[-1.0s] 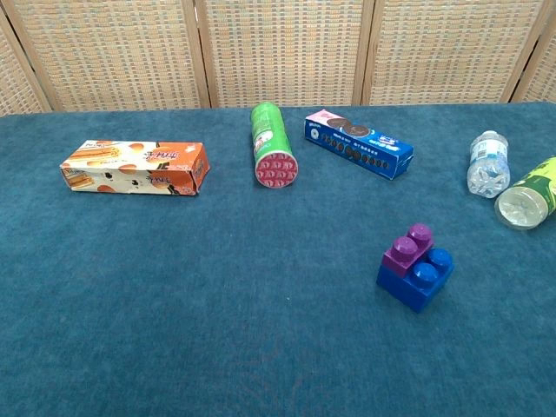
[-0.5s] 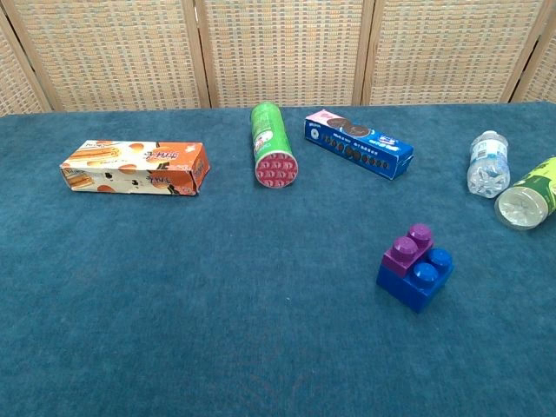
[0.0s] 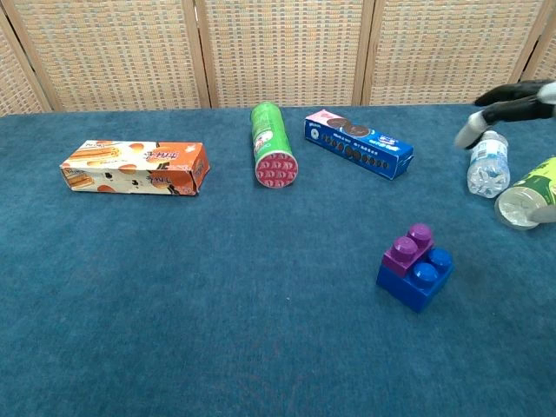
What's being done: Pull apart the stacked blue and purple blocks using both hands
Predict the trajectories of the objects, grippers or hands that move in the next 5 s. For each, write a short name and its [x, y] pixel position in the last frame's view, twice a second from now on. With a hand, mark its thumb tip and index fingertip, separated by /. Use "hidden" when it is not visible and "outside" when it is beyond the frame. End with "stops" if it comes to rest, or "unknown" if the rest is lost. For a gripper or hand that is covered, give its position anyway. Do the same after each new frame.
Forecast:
blue block: [415, 278] [415, 278] [411, 271] [408, 272] [404, 269] [362, 211] [289, 127] [252, 122] [244, 124] [239, 123] [190, 123]
purple block: [407, 250] [407, 250] [405, 241] [403, 244] [401, 241] [369, 179] [309, 93] [276, 94] [268, 100] [265, 98] [296, 81]
left robot hand: outside outside outside outside outside outside outside [141, 141]/[170, 58] [198, 151]/[227, 92] [227, 147]/[234, 89] [177, 147]/[181, 89]
right robot hand: [530, 216]/[459, 143] [407, 251]/[356, 214] [411, 240]/[374, 226] [423, 249]/[380, 222] [419, 247]/[396, 225] [385, 189]/[375, 164] [320, 108]/[322, 86] [284, 107]/[290, 90] [277, 111]/[285, 94] [272, 111]/[282, 95] [303, 89]/[310, 73]

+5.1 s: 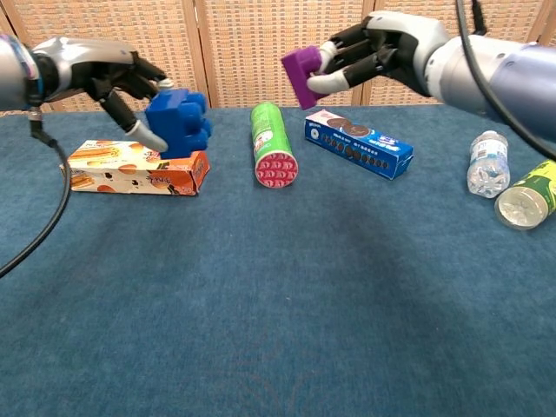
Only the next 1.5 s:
blue block: [178, 123] [72, 177] [39, 234] [39, 234]
purple block: [303, 76] [368, 169] [392, 228] [392, 228]
left robot hand: [164, 148]/[169, 89] [61, 185]/[82, 126] [53, 182]/[86, 103] outside
right robot hand: [310, 83]/[316, 68] [378, 169]/[366, 136] [431, 188]/[379, 101] [547, 153]/[496, 37]

